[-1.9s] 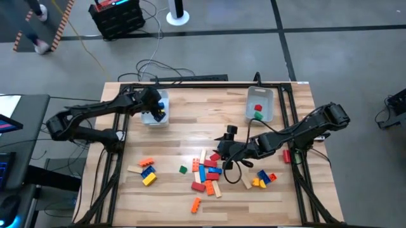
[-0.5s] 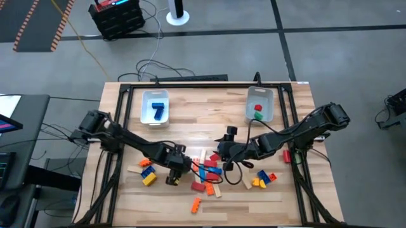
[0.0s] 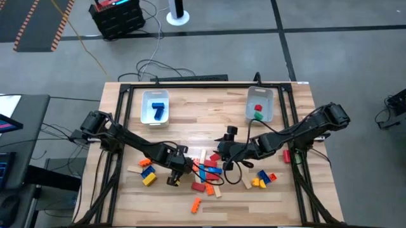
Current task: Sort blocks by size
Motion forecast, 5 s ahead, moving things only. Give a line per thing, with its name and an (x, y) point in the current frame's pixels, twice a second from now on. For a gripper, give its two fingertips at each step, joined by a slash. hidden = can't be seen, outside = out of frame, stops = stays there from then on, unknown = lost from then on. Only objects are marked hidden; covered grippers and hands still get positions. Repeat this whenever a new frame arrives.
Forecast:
small green block: hidden hidden (209, 145) (212, 144) (216, 142) (218, 140) (220, 138) (232, 127) (245, 121) (257, 117) (262, 116)
robot's left gripper: (185, 168)/(185, 170) (186, 156)/(186, 156) (202, 146)/(202, 146) (209, 143)/(209, 143) (213, 142)/(213, 142) (216, 141)/(216, 141) (216, 140)/(216, 140) (207, 133)/(208, 140) (200, 137)/(201, 145) (196, 141)/(196, 148) (195, 140)/(196, 147)
robot's right gripper: (214, 151)/(215, 140) (226, 143)/(229, 133) (219, 148)/(222, 137) (218, 148)/(221, 136) (216, 148)/(219, 136) (215, 146)/(219, 134) (217, 139)/(218, 136) (230, 130)/(231, 128) (255, 105)/(257, 104) (260, 108)/(264, 105) (256, 112)/(262, 106)

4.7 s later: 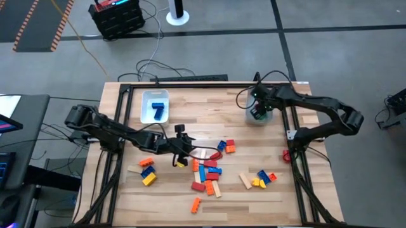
red studded brick: (287, 156) (287, 156) (287, 156) (287, 156) (287, 156) (280, 158) (277, 158) hidden hidden hidden hidden
robot's right gripper: (260, 109)/(266, 104) (255, 126)/(259, 119) (274, 157)/(279, 150) (284, 161)/(288, 155) (289, 162)/(291, 157) (267, 166)/(269, 160) (268, 163)/(272, 154) (271, 155)/(274, 143) (268, 146)/(271, 135) (265, 147)/(267, 141) (242, 142)/(244, 137)

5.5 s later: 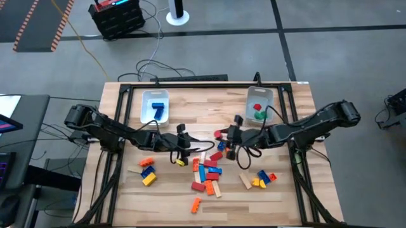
red studded brick: (218, 134) (206, 139) (204, 139) (202, 138) (187, 122) (166, 101) hidden hidden (153, 100) stops
long blue brick: (215, 170) (215, 170) (215, 170) (215, 170) (215, 170) (215, 170) (215, 170) (215, 170) (215, 170) (215, 169) (215, 162)
robot's left gripper: (199, 140)/(200, 147) (204, 135)/(205, 145) (206, 136)/(207, 146) (207, 135)/(208, 140) (193, 124)/(195, 129) (155, 100)/(158, 103) (154, 99)/(159, 105) (170, 104)/(175, 114) (176, 124)/(180, 135) (177, 127)/(180, 138) (190, 140)/(191, 152)
robot's right gripper: (215, 139)/(217, 132) (204, 143)/(205, 136) (199, 143)/(200, 136) (199, 144)/(200, 135) (211, 141)/(214, 129) (207, 146)/(209, 135) (207, 143)/(209, 132) (216, 159)/(216, 148) (219, 174)/(220, 163) (219, 172)/(219, 164) (218, 164)/(219, 159)

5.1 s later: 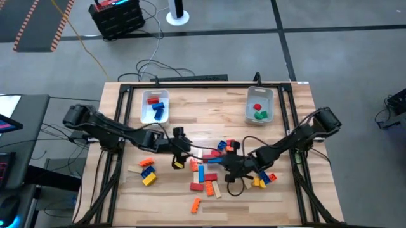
long blue brick: (215, 160) (208, 154) (203, 148) (197, 142) (168, 113) hidden hidden hidden (152, 104) stops
robot's left gripper: (193, 143)/(193, 155) (203, 146)/(203, 158) (206, 146)/(206, 153) (201, 143)/(201, 147) (153, 102)/(156, 105) (150, 104)/(153, 108) (161, 97)/(165, 103) (174, 115)/(176, 123) (177, 126)/(178, 134) (185, 137)/(185, 145) (193, 142)/(193, 150)
robot's right gripper: (218, 162)/(219, 157) (211, 155)/(212, 150) (209, 153)/(210, 148) (212, 155)/(214, 146) (212, 154)/(215, 145) (214, 155)/(216, 145) (209, 161)/(210, 152) (210, 161)/(210, 152) (210, 163)/(211, 154) (209, 155)/(210, 148) (203, 156)/(205, 148)

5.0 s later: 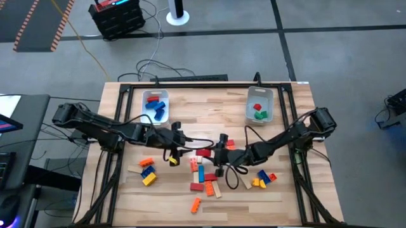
red rectangular block: (203, 153) (203, 151) (203, 153) (203, 152) (197, 148) hidden hidden (150, 117) stops
robot's left gripper: (193, 142)/(193, 150) (199, 144)/(199, 155) (206, 145)/(206, 157) (205, 148)/(205, 154) (199, 144)/(199, 149) (165, 110)/(167, 115) (156, 104)/(161, 111) (167, 144)/(168, 153) (147, 156)/(149, 165) (145, 157)/(146, 166) (144, 157)/(145, 164)
robot's right gripper: (203, 156)/(205, 148) (203, 155)/(204, 147) (203, 157)/(204, 150) (203, 157)/(204, 149) (206, 157)/(208, 146) (209, 153)/(212, 143) stops

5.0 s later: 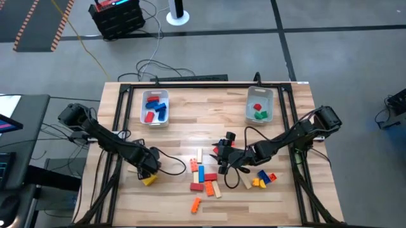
long orange brick: hidden hidden (167, 120) hidden hidden (157, 117) stops
robot's left gripper: (144, 157)/(145, 164) (150, 153)/(150, 157) (169, 129)/(170, 132) (157, 108)/(160, 110) (165, 110)/(169, 116) (183, 151)/(182, 160) (197, 166)/(194, 174) (196, 181)/(193, 189) stops
robot's right gripper: (210, 155)/(213, 145) (209, 155)/(212, 145) (209, 155)/(212, 145) (209, 154)/(212, 144) (210, 155)/(213, 145) (213, 160)/(215, 149) (224, 168)/(226, 158) stops

